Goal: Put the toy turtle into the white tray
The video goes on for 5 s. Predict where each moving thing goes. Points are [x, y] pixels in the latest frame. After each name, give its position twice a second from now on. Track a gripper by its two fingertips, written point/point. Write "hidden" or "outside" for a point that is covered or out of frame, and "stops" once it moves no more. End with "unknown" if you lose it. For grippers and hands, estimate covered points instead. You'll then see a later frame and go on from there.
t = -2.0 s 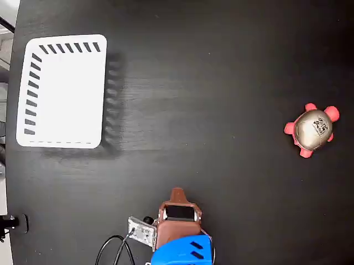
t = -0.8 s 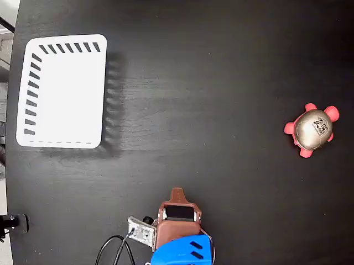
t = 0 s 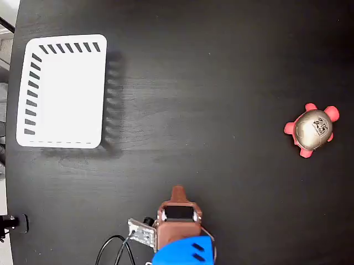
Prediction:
brown gripper on blue arm: [178, 186]/[178, 189] [212, 175]/[211, 180] [246, 164]/[245, 168] [279, 152]/[279, 157] [309, 139]/[311, 146] [317, 125]/[320, 145] [315, 115]/[320, 146] [313, 110]/[320, 147] [311, 109]/[319, 148] [312, 109]/[321, 149] [312, 111]/[320, 149]

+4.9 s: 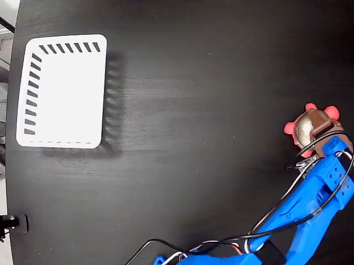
red toy turtle with gold shell: [313, 130] [317, 133] [319, 134] [300, 123] [282, 112] [251, 102] [169, 99] [87, 96] [63, 95] [65, 93] [65, 91]
brown gripper on blue arm: [311, 110]/[320, 150] [316, 117]/[320, 149] [318, 118]/[321, 149] [298, 107]/[302, 138] [278, 95]/[283, 127] [246, 85]/[252, 118] [164, 82]/[172, 115] [82, 80]/[91, 112] [57, 79]/[68, 110] [54, 70]/[70, 110] [70, 76]/[86, 116]

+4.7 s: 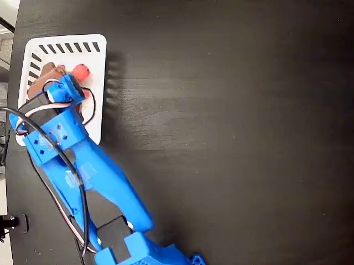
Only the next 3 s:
brown gripper on blue arm: [50, 63]/[70, 110] [88, 87]/[101, 121] [126, 111]/[133, 131] [161, 136]/[163, 143] [169, 169]/[170, 174] [173, 182]/[173, 186] [175, 187]/[175, 190]

